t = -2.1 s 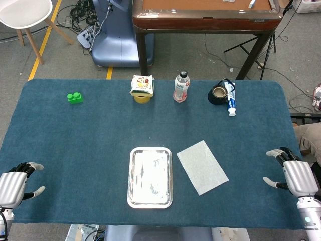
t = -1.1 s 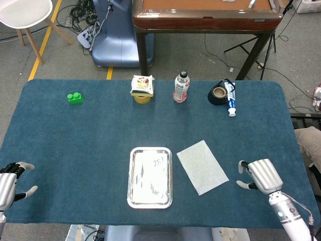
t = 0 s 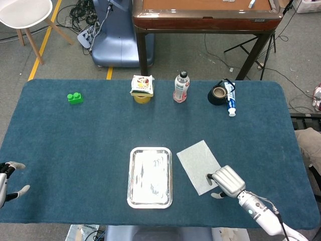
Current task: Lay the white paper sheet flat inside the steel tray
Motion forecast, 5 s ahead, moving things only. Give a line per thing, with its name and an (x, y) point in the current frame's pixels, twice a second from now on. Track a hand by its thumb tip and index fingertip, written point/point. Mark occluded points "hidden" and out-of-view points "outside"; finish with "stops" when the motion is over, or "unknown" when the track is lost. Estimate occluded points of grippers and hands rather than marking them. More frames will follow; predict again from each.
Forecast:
white paper sheet: (202, 167) (202, 167) (202, 167) (202, 167) (201, 165) (200, 161) (200, 157) (199, 152) (194, 150) (185, 151) (169, 157)
left robot hand: (29, 186)/(25, 167) (28, 186)/(24, 167) (27, 186)/(23, 167) (26, 186)/(21, 167) (26, 186)/(21, 167) (26, 187)/(21, 167) (26, 187)/(21, 167) (26, 187)/(21, 167) (25, 186)/(20, 167) (23, 186)/(18, 166) (21, 185)/(16, 166)
right robot hand: (212, 194)/(211, 184) (210, 195)/(208, 184) (208, 194)/(203, 182) (205, 193)/(201, 181) (204, 191)/(200, 179) (202, 186)/(200, 178) (203, 178)/(201, 174) (204, 168)/(203, 165) (195, 160)/(194, 157) (181, 156)/(180, 154) (168, 161)/(167, 158)

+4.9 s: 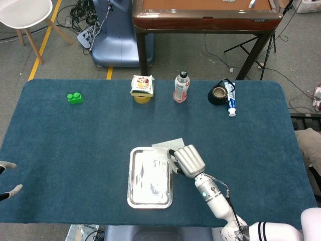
white paper sheet: (171, 156) (160, 162) (152, 169) (151, 172) (152, 175) (152, 177) stops
right robot hand: (170, 160)/(169, 157) (162, 165)/(162, 163) (157, 170)/(156, 167) (157, 175)/(156, 172) (159, 178)/(158, 175) (161, 188)/(160, 177) (163, 184)/(161, 170) (167, 169)/(164, 158) (162, 164)/(158, 156) (154, 165)/(147, 158) (151, 166)/(144, 160)

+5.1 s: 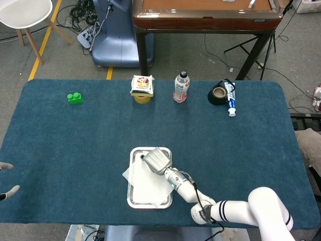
right robot hand: (150, 166)/(143, 160) (151, 166)/(144, 160) (153, 165)/(146, 159) (157, 164)/(150, 157) (160, 164)/(154, 156) (161, 165)/(156, 156) (163, 165)/(157, 155) (164, 165)/(159, 154) (166, 166)/(161, 155) stops

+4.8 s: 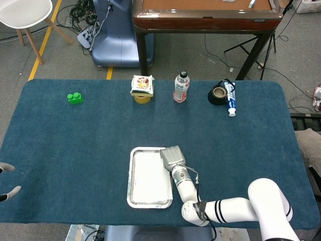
right robot hand: (166, 167)/(161, 157) (162, 167)/(159, 157) (163, 170)/(157, 159) (167, 184)/(158, 174) (170, 194)/(163, 188) (174, 199)/(168, 193) (175, 201)/(169, 196) (174, 202)/(168, 195) (172, 203)/(165, 197) stops

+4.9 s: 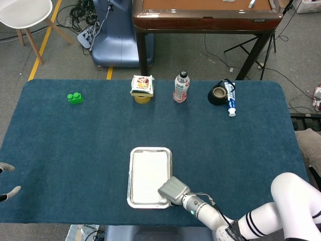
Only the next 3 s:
left robot hand: (21, 187)/(15, 168) (20, 187)/(13, 168) (20, 187)/(13, 168) (22, 187)/(17, 169) (31, 189)/(28, 170) (36, 190)/(33, 169) (38, 191)/(35, 169)
right robot hand: (171, 204)/(164, 197) (168, 205)/(160, 199) (169, 200)/(160, 192) (180, 180)/(176, 175) (212, 175)/(209, 160) (246, 177)/(246, 161) (260, 180)/(262, 163)

